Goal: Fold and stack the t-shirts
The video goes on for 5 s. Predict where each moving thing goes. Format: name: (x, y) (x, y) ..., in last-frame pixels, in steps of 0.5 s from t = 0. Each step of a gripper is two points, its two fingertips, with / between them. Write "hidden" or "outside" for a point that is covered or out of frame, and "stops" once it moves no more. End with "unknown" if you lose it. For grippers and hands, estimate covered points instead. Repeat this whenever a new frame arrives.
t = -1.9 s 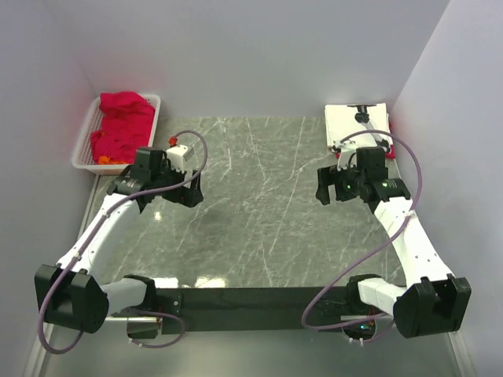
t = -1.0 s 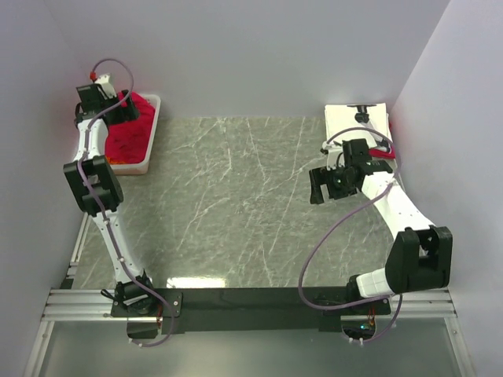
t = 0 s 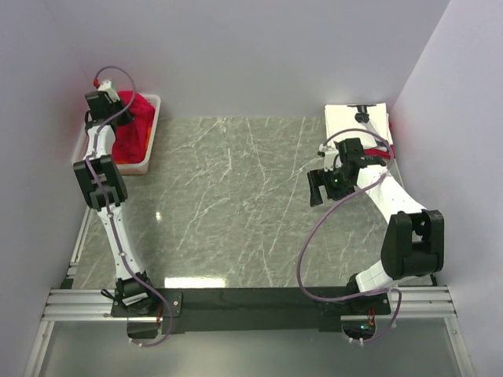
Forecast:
red t-shirt: (127, 128) (124, 97) (177, 90) (249, 191) (245, 196) (245, 196) (247, 195) (253, 193) (265, 199) (260, 204) (260, 204)
robot's left gripper: (133, 115)/(133, 115) (102, 38)/(102, 38) (161, 17)/(161, 17) (175, 104)/(187, 98) (202, 193)/(212, 203) (206, 211)/(214, 227) (244, 231)/(245, 251) (244, 241)/(244, 241) (221, 198)/(221, 198) (175, 209)/(181, 213) (194, 228)/(198, 246)
robot's right gripper: (312, 204)/(333, 199) (312, 200)/(333, 194) (317, 195)/(339, 190) (321, 194)/(343, 190) (295, 203)/(307, 198) (287, 210)/(292, 206) (304, 208)/(304, 208) (323, 205)/(323, 205) (344, 203)/(344, 203) (338, 209)/(338, 209) (335, 210)/(335, 210)

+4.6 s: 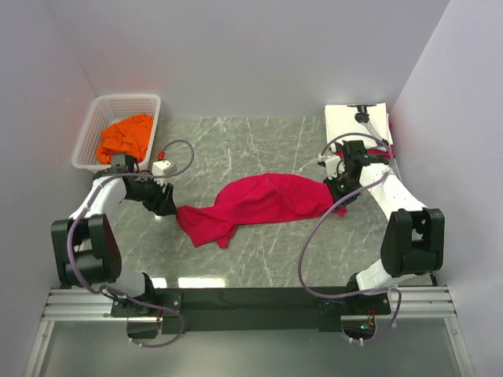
red t-shirt: (259, 204) (260, 204) (262, 204) (260, 202) (235, 181) (251, 175) (252, 206) (262, 227) (254, 213) stops
robot's left gripper: (170, 204)/(178, 212) (197, 231)/(200, 249) (203, 233)/(205, 238) (198, 212)/(198, 212) (159, 135)/(159, 135) (114, 123)/(114, 123) (51, 120)/(51, 120) (152, 139)/(152, 139) (183, 128)/(184, 128) (176, 129)/(185, 131) (193, 147)/(203, 147)
robot's right gripper: (336, 209)/(336, 209) (335, 210)/(335, 210) (336, 210)/(336, 210) (337, 209)/(337, 209) (350, 170)/(350, 170) (393, 147)/(393, 147) (450, 136)/(450, 136) (360, 146)/(360, 146) (326, 146)/(329, 144) (325, 150)/(334, 146) (324, 185)/(328, 183)

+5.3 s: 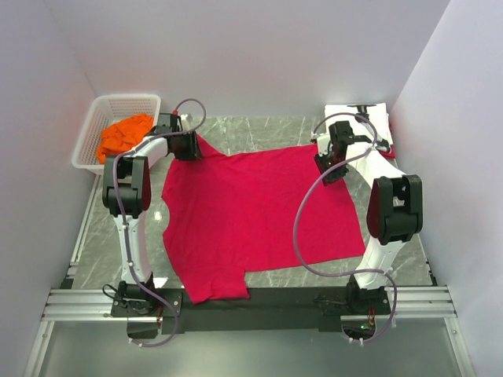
red t-shirt: (253, 214) (253, 214) (253, 213) (252, 212) (252, 212) (250, 198) (248, 184) (248, 182) stops
robot's left gripper: (196, 159)/(203, 158) (200, 152)/(202, 152) (212, 135)/(217, 135) (194, 144)/(202, 144) (178, 191)/(183, 191) (181, 164)/(186, 164) (178, 162)/(187, 166) (183, 234)/(184, 247) (194, 245)/(194, 248) (207, 195)/(206, 208) (195, 200)/(196, 205)
robot's right gripper: (325, 185)/(329, 183) (326, 184)/(329, 183) (326, 186)/(329, 184) (327, 192)/(329, 191) (322, 204)/(323, 203) (319, 186)/(320, 186) (313, 181)/(318, 179) (296, 192)/(300, 189) (299, 194)/(303, 191) (300, 196)/(304, 194) (304, 202)/(308, 200)

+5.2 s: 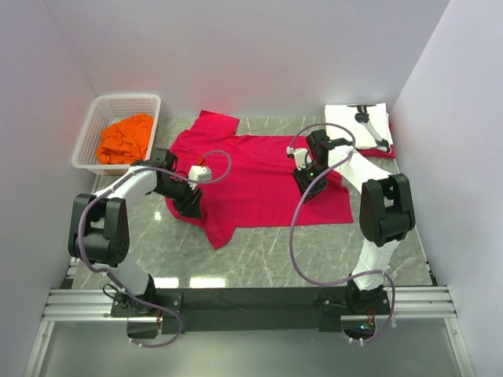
red t-shirt: (249, 179) (249, 179) (249, 179) (249, 180) (248, 183) (247, 185) (247, 185) (247, 188) (247, 190) (247, 192) (249, 198)
robot's left gripper: (198, 211)/(202, 217) (201, 215)/(205, 217) (204, 219)/(206, 219) (203, 221)/(203, 221) (180, 248)/(180, 248) (176, 245)/(179, 251) (198, 223)/(199, 225) (212, 251)/(212, 254) (219, 249)/(220, 255) (189, 231)/(191, 236) (182, 247)/(184, 252)
robot's right gripper: (304, 202)/(308, 200) (306, 203)/(310, 201) (308, 205)/(313, 203) (309, 206)/(313, 204) (311, 206)/(315, 204) (321, 210)/(325, 207) (327, 213)/(328, 212) (331, 215)/(332, 214) (333, 216)/(334, 216) (334, 221)/(336, 220) (337, 238)/(338, 237)

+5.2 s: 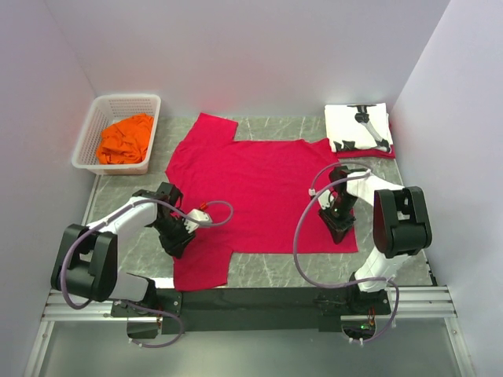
robot's left gripper: (179, 252)/(181, 257) (174, 242)/(177, 247) (169, 234)/(173, 239) (161, 243)/(164, 247) (166, 170)/(174, 179) (170, 158)/(179, 164) (170, 148)/(180, 153) (171, 121)/(182, 123) (180, 121)/(195, 126) (184, 121)/(197, 129) (196, 123)/(199, 126)
robot's right gripper: (336, 243)/(338, 241) (334, 203)/(338, 201) (329, 210)/(332, 209) (323, 199)/(327, 198) (326, 147)/(331, 146) (322, 142)/(329, 141) (320, 145)/(326, 145) stops

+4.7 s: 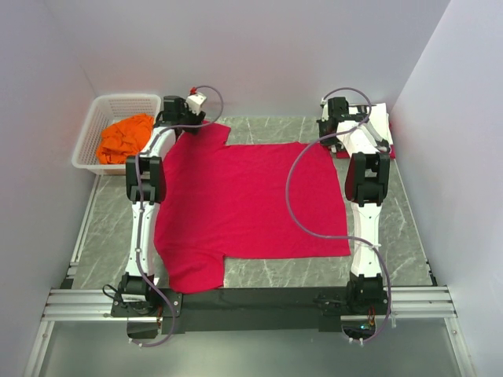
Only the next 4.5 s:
robot's left gripper: (191, 120)/(201, 126) (196, 128)/(198, 130) (188, 135)/(191, 138) (185, 126)/(195, 132) (192, 133)/(196, 134) stops
robot's right gripper: (323, 146)/(323, 146) (323, 145)/(323, 145) (324, 146)/(324, 146) (322, 147)/(322, 147) (318, 154)/(318, 154) (310, 165)/(312, 163) (305, 170)/(312, 165) (303, 175)/(309, 170) (307, 163)/(313, 159) (307, 171)/(312, 168)

